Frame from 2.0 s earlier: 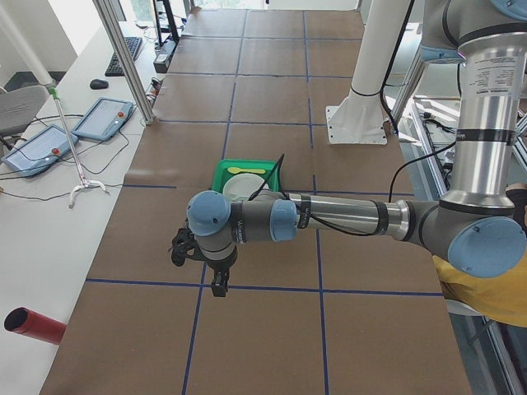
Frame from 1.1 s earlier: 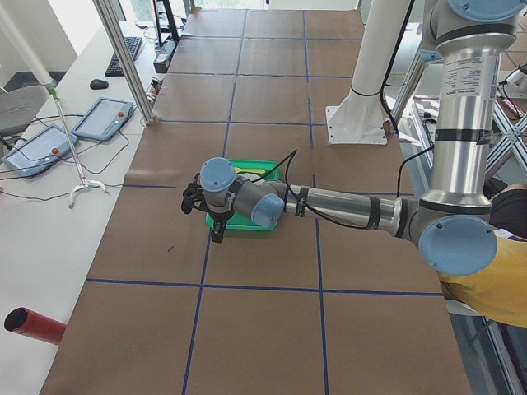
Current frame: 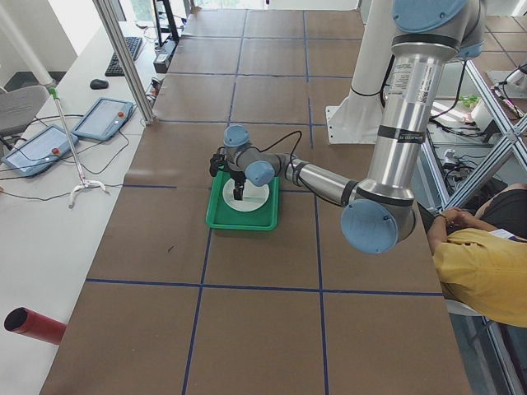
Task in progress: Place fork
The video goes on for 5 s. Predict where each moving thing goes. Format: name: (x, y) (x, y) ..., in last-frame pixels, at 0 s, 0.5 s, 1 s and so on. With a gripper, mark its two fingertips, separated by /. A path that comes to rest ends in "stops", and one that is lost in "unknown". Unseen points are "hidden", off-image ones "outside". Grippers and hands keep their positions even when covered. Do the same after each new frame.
pale green plastic fork: (245, 197) (245, 197) (245, 197) (245, 197) (245, 197) (247, 201) (249, 206) (251, 210) (247, 213) (241, 216) (237, 218)
black robot gripper: (238, 200)/(239, 195) (239, 202)/(240, 197) (241, 203)/(241, 198) (242, 204)/(242, 199) (242, 203)/(243, 200) (244, 206)/(245, 203) (247, 210)/(247, 208) (250, 214)/(250, 212) (246, 217)/(246, 215) (240, 219)/(240, 217) (236, 221)/(237, 219)

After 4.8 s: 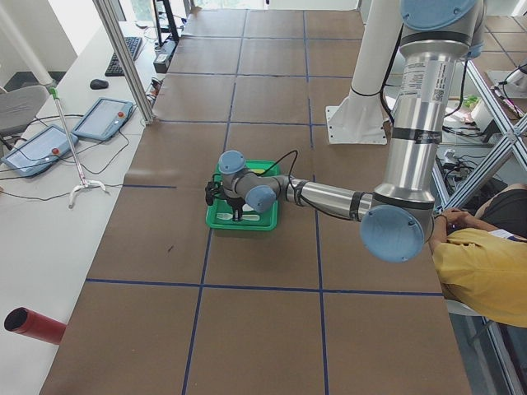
black robot gripper: (237, 221)/(237, 218) (236, 222)/(236, 220) (232, 225)/(233, 222) (225, 229)/(226, 225) (218, 234)/(220, 229) (214, 252)/(216, 246) (211, 272)/(213, 266) (209, 287)/(211, 281) (209, 290)/(210, 284) (209, 292)/(210, 287) (208, 294)/(210, 289)

